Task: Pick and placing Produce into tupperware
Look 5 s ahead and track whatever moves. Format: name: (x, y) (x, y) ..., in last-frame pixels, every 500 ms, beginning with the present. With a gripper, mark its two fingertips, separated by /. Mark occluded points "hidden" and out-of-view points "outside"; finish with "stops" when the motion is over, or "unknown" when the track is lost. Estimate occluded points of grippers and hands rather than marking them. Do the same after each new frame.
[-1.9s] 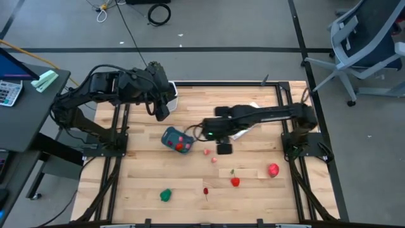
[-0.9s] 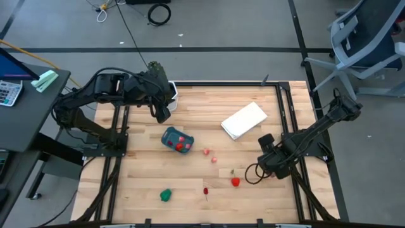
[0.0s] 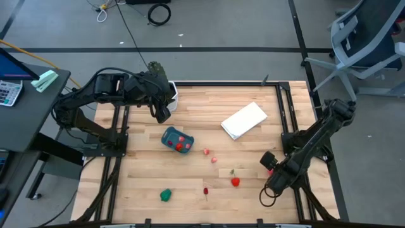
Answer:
large pinkish-red strawberry: (273, 170) (271, 170) hidden hidden hidden hidden hidden (255, 162) (215, 142) (181, 133) hidden
robot's right gripper: (281, 175)/(272, 168) (278, 173)/(269, 166) (278, 172)/(269, 165) (277, 171)/(268, 164) (278, 172)/(271, 163) (279, 171)/(272, 162) (278, 169)/(272, 162) (258, 158)/(253, 151) (204, 141)/(202, 131) (179, 140)/(178, 130) (179, 141)/(178, 132)

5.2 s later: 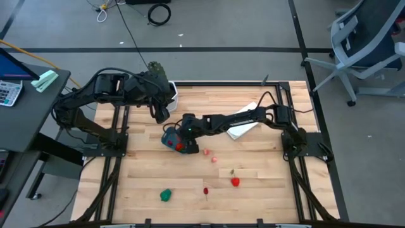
robot's left gripper: (172, 94)/(174, 100) (172, 94)/(174, 100) (169, 98)/(172, 105) (162, 142)/(165, 149) (155, 174)/(160, 179) (164, 188)/(169, 195) (159, 194)/(167, 203) (164, 189)/(172, 197) (167, 191)/(175, 199) (165, 190)/(173, 198) (166, 189)/(173, 196)
robot's right gripper: (181, 141)/(180, 132) (184, 145)/(183, 135) (186, 145)/(184, 134) (209, 129)/(209, 118) (229, 124)/(231, 114) stops

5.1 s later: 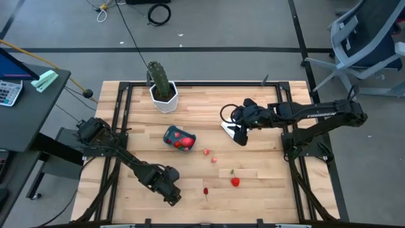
green toy fruit: hidden (182, 167) hidden hidden hidden hidden hidden (176, 137) stops
robot's left gripper: (167, 188)/(173, 195) (180, 165)/(186, 173) (183, 149)/(189, 157) (172, 137)/(180, 144) (171, 136)/(179, 142) (170, 135)/(179, 142) (189, 138)/(197, 146) (191, 149)/(198, 158) (193, 151)/(200, 160) stops
robot's right gripper: (228, 127)/(231, 118) (228, 131)/(230, 121) (228, 130)/(230, 120) (228, 130)/(230, 120) (228, 130)/(230, 120) (228, 130)/(230, 120) (234, 136)/(236, 126) (242, 159)/(243, 150) (238, 171)/(239, 161) (234, 177)/(235, 169) (233, 177)/(235, 169)

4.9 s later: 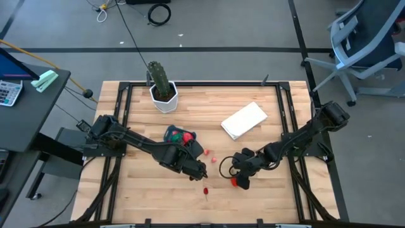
bright red strawberry: (235, 182) (235, 182) (238, 187) (240, 189) (240, 189) (240, 189) (240, 189) (240, 189) (237, 182) (225, 165) (204, 151)
robot's left gripper: (193, 152)/(200, 160) (193, 152)/(200, 160) (193, 152)/(199, 160) (193, 152)/(199, 160) (193, 152)/(199, 160) (193, 152)/(199, 160) (193, 152)/(199, 160) (193, 152)/(199, 160) (193, 151)/(200, 159) (189, 148)/(193, 154) (174, 128)/(177, 131)
robot's right gripper: (233, 177)/(234, 169) (233, 176)/(235, 169) (231, 177)/(233, 170) (236, 179)/(238, 172) (244, 184)/(246, 177) (248, 189)/(249, 181) (247, 185)/(248, 180) (248, 184)/(249, 179) (246, 179)/(246, 179) (226, 157)/(226, 157) (198, 126)/(198, 126)

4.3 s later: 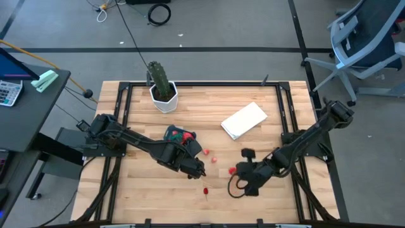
bright red strawberry: (233, 171) (212, 157) (191, 143) (184, 139) stops
robot's left gripper: (193, 151)/(198, 158) (179, 137)/(182, 141) (172, 125)/(175, 128) (173, 128)/(176, 131) (174, 128)/(176, 130) (173, 127)/(176, 130) (177, 133)/(181, 139) (190, 153)/(194, 161) (187, 168)/(191, 176) (176, 170)/(179, 177) (163, 158)/(167, 165)
robot's right gripper: (235, 175)/(235, 175) (209, 131)/(209, 131) (189, 132)/(189, 132) (184, 136)/(184, 135) (185, 135)/(185, 132) (200, 143)/(200, 139) (230, 186)/(228, 180) (226, 185)/(225, 174) (218, 169)/(217, 159) (214, 162)/(214, 154) (211, 151)/(211, 148)

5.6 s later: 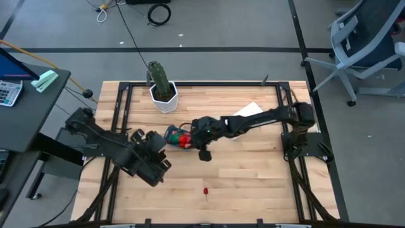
small pink strawberry: hidden hidden (206, 152) (206, 152) hidden hidden hidden hidden hidden hidden (184, 137)
robot's left gripper: (160, 144)/(165, 150) (159, 146)/(164, 153) (161, 147)/(166, 154) (177, 152)/(182, 159) (206, 151)/(210, 158) (205, 151)/(209, 157) (206, 147)/(209, 152) (208, 141)/(211, 147) (210, 144)/(210, 144) (199, 131)/(199, 131) (172, 132)/(172, 132)
robot's right gripper: (187, 148)/(187, 145) (188, 147)/(187, 143) (195, 144)/(195, 138) (224, 172)/(223, 165) (238, 168)/(238, 162) (250, 161)/(252, 155) (253, 165)/(255, 159) stops

